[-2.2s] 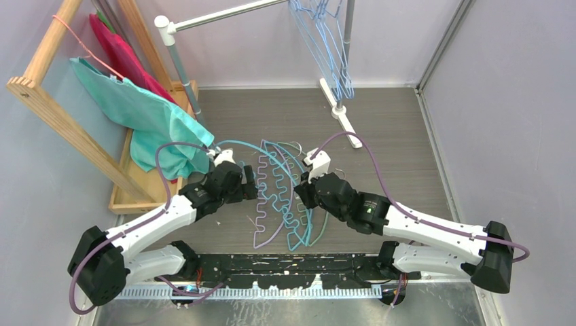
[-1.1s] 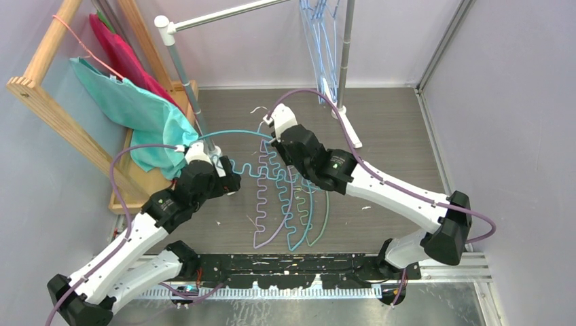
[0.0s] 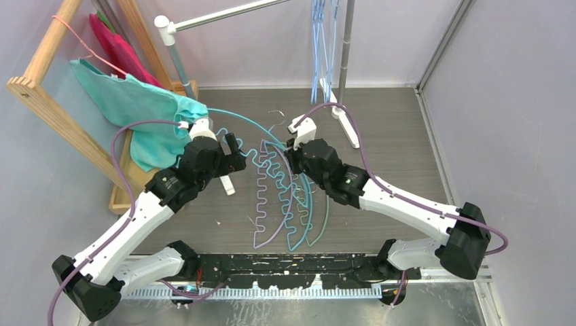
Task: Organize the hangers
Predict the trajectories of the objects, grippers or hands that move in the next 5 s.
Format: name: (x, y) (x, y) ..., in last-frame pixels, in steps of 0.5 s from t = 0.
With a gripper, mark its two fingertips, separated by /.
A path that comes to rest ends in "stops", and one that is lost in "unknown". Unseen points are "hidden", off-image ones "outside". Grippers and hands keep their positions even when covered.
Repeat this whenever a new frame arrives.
blue wavy hanger: (262, 149) (264, 137) (272, 119) (294, 111) (292, 130) (294, 118) (292, 97) (293, 103) (290, 108) (280, 96) (255, 94)
robot's left gripper: (219, 161)/(246, 155) (226, 164)/(252, 160) (238, 184)/(260, 187) (234, 194)/(256, 198) (232, 197)/(255, 201) (231, 197)/(254, 200) (227, 199)/(250, 203) stops
robot's right gripper: (287, 151)/(289, 150) (294, 140)/(296, 139) (325, 102)/(328, 102) (320, 110)/(322, 109) (320, 133)/(322, 132) (324, 115)/(326, 114) (319, 98)/(321, 97) (319, 107)/(322, 106) (316, 113)/(318, 112) (309, 105)/(311, 104) (283, 100)/(285, 99)

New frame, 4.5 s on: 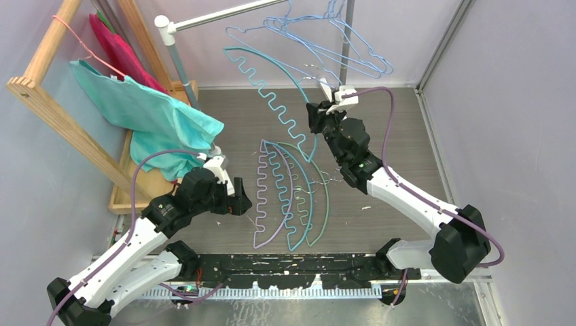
blue wavy hanger: (279, 95) (253, 94) (244, 89) (248, 77) (245, 64) (244, 52) (280, 41) (306, 33) (306, 35) (315, 41) (314, 41)
robot's right gripper: (308, 104)/(310, 104) (281, 99)/(283, 98) (276, 89)/(278, 88) (283, 75)/(286, 74) (272, 55)/(275, 54) (265, 51)/(267, 50) (300, 37)/(302, 36) (323, 41)/(327, 40) (322, 62)/(355, 56) (322, 87)/(358, 78) (310, 183)/(327, 178)

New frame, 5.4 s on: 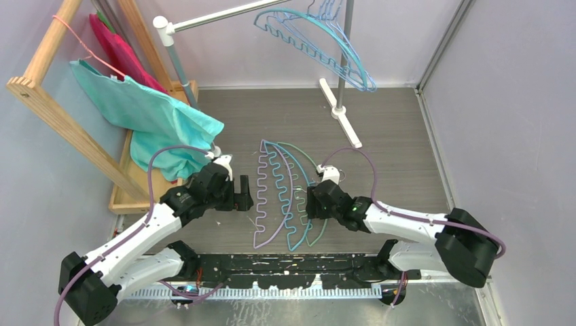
blue wavy hanger: (318, 43) (317, 45) (316, 46) (315, 46) (313, 47) (310, 48) (308, 47) (307, 45) (322, 48) (321, 46) (302, 42)
blue wavy hanger: (291, 194) (289, 194) (282, 191) (268, 150) (268, 77) (256, 47) (260, 39) (272, 38) (287, 47) (290, 54) (272, 50)
robot's right gripper: (308, 209)/(322, 206) (306, 207)/(308, 206) (309, 199)/(311, 199) (303, 165)/(304, 165) (306, 103)/(307, 102) (284, 69)/(286, 68) (283, 43)/(284, 43) (288, 50)/(294, 49) (299, 79)/(327, 71) (306, 128)/(336, 117) (304, 183)/(323, 174)

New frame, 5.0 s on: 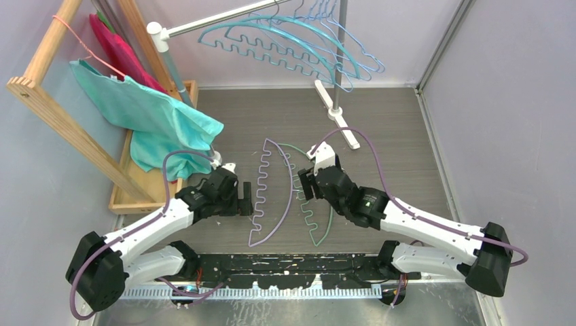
blue wavy hanger: (301, 41) (310, 45) stops
blue wavy hanger: (272, 50) (285, 52) (280, 56) (284, 57) (287, 56) (286, 57) (284, 56) (286, 55) (284, 55) (289, 53) (284, 53)
purple wavy hanger: (271, 193) (271, 193) (271, 193) (266, 198) (265, 200) (266, 203) (269, 207) (270, 198) (269, 188) (267, 187) (299, 156)
robot's left gripper: (227, 210)/(252, 209) (228, 210)/(252, 209) (227, 209)/(252, 208) (225, 212)/(250, 211) (225, 212)/(250, 212) (226, 215)/(251, 215) (226, 216)/(251, 216) (226, 204)/(251, 204) (227, 198)/(251, 197) (221, 197)/(246, 195) (233, 210)/(254, 212)
robot's right gripper: (304, 181)/(324, 172) (286, 203)/(295, 200) (282, 205)/(292, 203) (287, 203)/(290, 203) (290, 203)/(291, 203) (289, 202)/(290, 201) (289, 200)/(289, 199) (298, 188)/(299, 188) (299, 175)/(300, 175) (295, 174)/(295, 174) (332, 150)/(333, 150)

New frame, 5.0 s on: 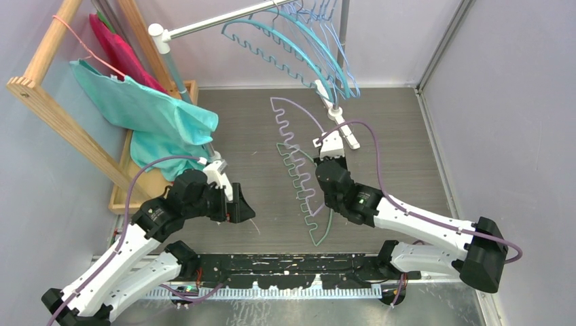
purple wavy hanger: (301, 153) (290, 171) (269, 168) (263, 137) (244, 106) (230, 72) (228, 57) (218, 54) (219, 78) (212, 72) (217, 51)
robot's right gripper: (331, 151)/(332, 151) (320, 161)/(321, 161) (298, 159)/(299, 158) (296, 131)/(297, 130) (270, 102)/(271, 101) (255, 71)/(256, 70) (254, 58)/(254, 58) (248, 60)/(249, 59) (245, 76)/(246, 75) (242, 69)/(243, 69) (237, 54)/(237, 54)

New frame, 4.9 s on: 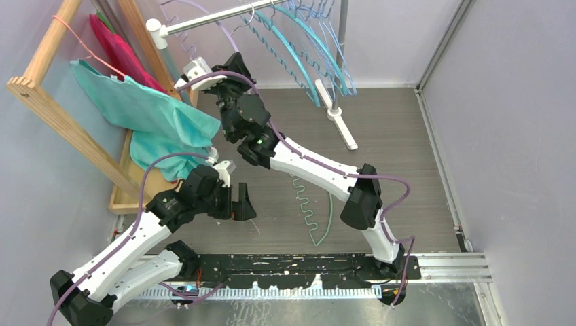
purple wavy hanger: (211, 50) (246, 56) (273, 59) (258, 53) (266, 57) (271, 60) (270, 60) (269, 59) (266, 57) stops
green wavy hanger: (309, 191) (309, 191) (309, 191) (309, 191) (309, 191) (309, 191) (307, 190) (295, 191) (276, 198) (267, 207) (261, 205)
robot's left gripper: (233, 211)/(255, 214) (233, 211)/(255, 214) (233, 211)/(255, 214) (232, 211)/(255, 213) (231, 211)/(254, 212) (231, 211)/(254, 212) (231, 213)/(254, 213) (232, 214)/(255, 214) (239, 208)/(259, 203) (240, 203)/(259, 195) (254, 191)/(254, 191)
robot's right gripper: (234, 53)/(235, 52) (251, 55)/(251, 55) (266, 61)/(287, 51) (285, 75)/(321, 58) (296, 152)/(320, 139) (316, 195)/(337, 191) (322, 209)/(340, 208) (327, 204)/(328, 204) (307, 208)/(308, 208) (296, 215)/(296, 215) (290, 218)/(291, 218)

